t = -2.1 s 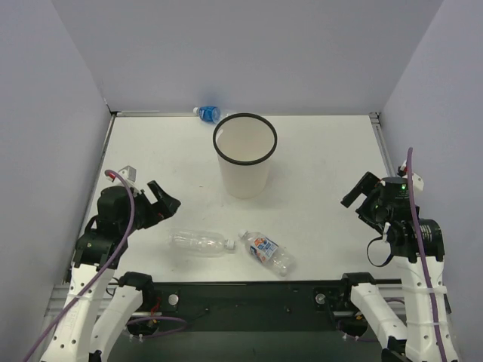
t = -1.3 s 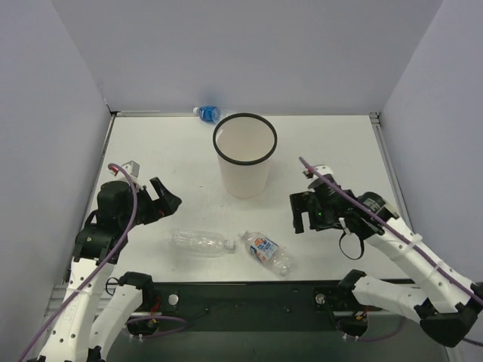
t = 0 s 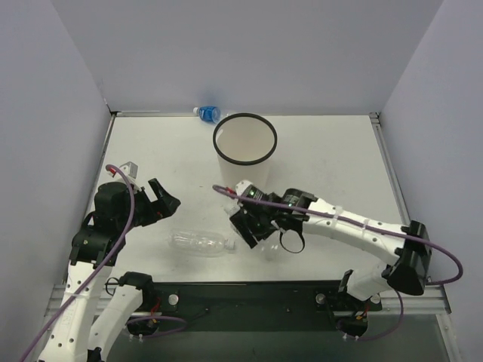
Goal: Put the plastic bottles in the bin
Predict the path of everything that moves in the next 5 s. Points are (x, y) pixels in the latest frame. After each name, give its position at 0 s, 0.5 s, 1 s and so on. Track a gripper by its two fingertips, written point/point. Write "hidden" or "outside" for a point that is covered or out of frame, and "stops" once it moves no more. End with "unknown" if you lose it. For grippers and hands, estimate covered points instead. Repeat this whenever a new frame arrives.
bottle with blue and orange label: (254, 233) (250, 141) (244, 128) (241, 115) hidden hidden hidden hidden hidden hidden hidden
clear unlabelled bottle: (201, 242) (201, 242) (201, 242) (201, 242) (201, 242) (201, 242) (201, 242) (201, 242) (206, 238) (205, 194) (224, 129)
robot's left gripper: (156, 210)/(179, 201) (156, 211)/(179, 201) (153, 214)/(176, 204) (152, 215)/(176, 205) (153, 215)/(176, 205) (153, 215)/(177, 205) (147, 210)/(171, 200) (123, 217)/(150, 202) (121, 223)/(147, 206) (133, 227)/(158, 211) (138, 222)/(162, 207)
robot's right gripper: (249, 240)/(261, 229) (244, 148)/(260, 141) (239, 133)/(255, 127) (233, 121)/(249, 115) (233, 131)/(256, 122) (227, 201)/(244, 184) (220, 241)/(230, 220) (207, 252)/(215, 232) (214, 254)/(220, 242) (217, 220)/(224, 206) (228, 158)/(239, 148)

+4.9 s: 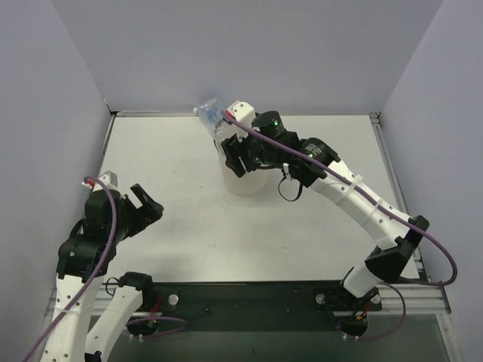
white bin with black rim: (245, 152) (246, 144) (246, 141) (246, 141) (247, 141) (247, 141) (249, 141) (271, 142) (288, 143) stops
clear unlabelled bottle: (222, 131) (238, 117) (241, 116) (241, 117) (246, 129) (249, 133) (252, 134) (272, 134) (288, 133) stops
robot's left gripper: (138, 222)/(162, 207) (139, 222)/(162, 207) (141, 222)/(164, 207) (145, 220)/(168, 206) (146, 217)/(170, 203) (152, 209)/(174, 195) (151, 210)/(173, 196) (151, 212)/(173, 198) (158, 207)/(179, 192) (188, 191)/(202, 171) (216, 142)/(224, 121)
robot's right gripper: (227, 163)/(239, 152) (238, 141)/(250, 134) (241, 132)/(253, 125) (238, 126)/(252, 119) (240, 131)/(260, 123) (263, 121)/(282, 120) (273, 133)/(279, 133) (297, 129)/(298, 129) (299, 124)/(320, 126) (314, 125)/(337, 129) (327, 149)/(351, 154)

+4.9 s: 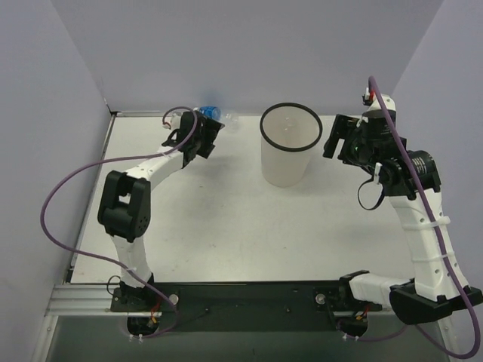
bottle with blue label: (217, 117) (217, 117) (217, 116) (212, 118) (206, 109) (229, 85) (292, 94) (294, 107) (294, 113) (294, 121) (295, 123)
robot's left gripper: (213, 146)/(222, 125) (225, 127)/(231, 106) (225, 127)/(229, 107) (226, 123)/(227, 114) (216, 133)/(219, 123) (233, 109)/(243, 104) (285, 117)/(297, 120) (278, 127)/(291, 131) (270, 121)/(293, 128) (272, 120)/(292, 128) (286, 110)/(311, 116)
robot's right gripper: (326, 146)/(350, 151) (327, 153)/(352, 158) (326, 150)/(350, 155) (325, 149)/(349, 154) (325, 153)/(349, 157) (332, 167)/(357, 171) (333, 170)/(358, 173) (333, 170)/(358, 173) (333, 170)/(358, 173) (329, 165)/(353, 168) (327, 158)/(351, 161)

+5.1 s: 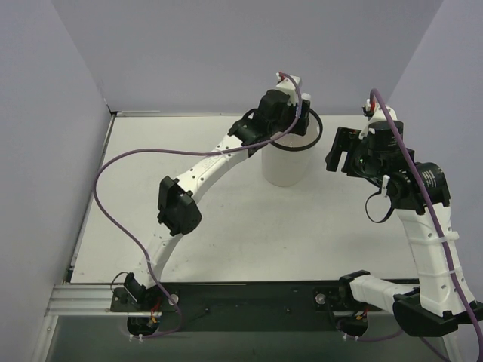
white bin with black rim: (289, 143) (289, 143) (284, 148) (279, 149) (278, 149) (278, 149) (278, 149) (278, 149) (274, 149) stops
bottle with blue label: (296, 123) (297, 124) (292, 123) (286, 129) (287, 135) (284, 136) (284, 136) (279, 133) (270, 137) (263, 141) (271, 143)
robot's left gripper: (285, 115)/(309, 121) (285, 122)/(299, 126) (279, 122)/(293, 128) (271, 122)/(292, 130) (264, 110)/(287, 116) (230, 113)/(252, 113) (231, 127)/(250, 127) (233, 128)/(251, 129) stops
robot's right gripper: (328, 158)/(351, 161) (328, 158)/(351, 161) (328, 158)/(351, 161) (327, 158)/(351, 161) (314, 134)/(333, 138) (312, 111)/(324, 120) (305, 114)/(315, 122) (289, 117)/(296, 121) (273, 126)/(280, 126) (266, 129)/(273, 128) (269, 135)/(288, 132)

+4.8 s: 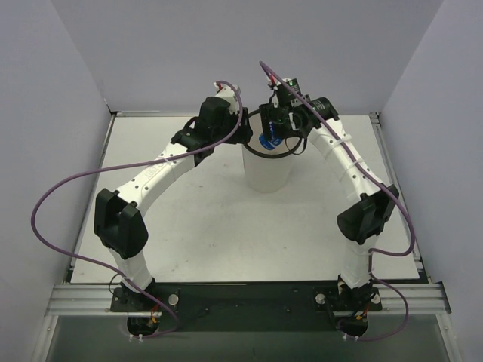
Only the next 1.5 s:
robot's left gripper: (236, 131)/(252, 132) (225, 121)/(246, 121) (192, 171)/(217, 167) (180, 214)/(202, 209)
robot's right gripper: (266, 137)/(283, 133) (292, 124)/(313, 124) (316, 187)/(341, 192) (317, 224)/(340, 230)

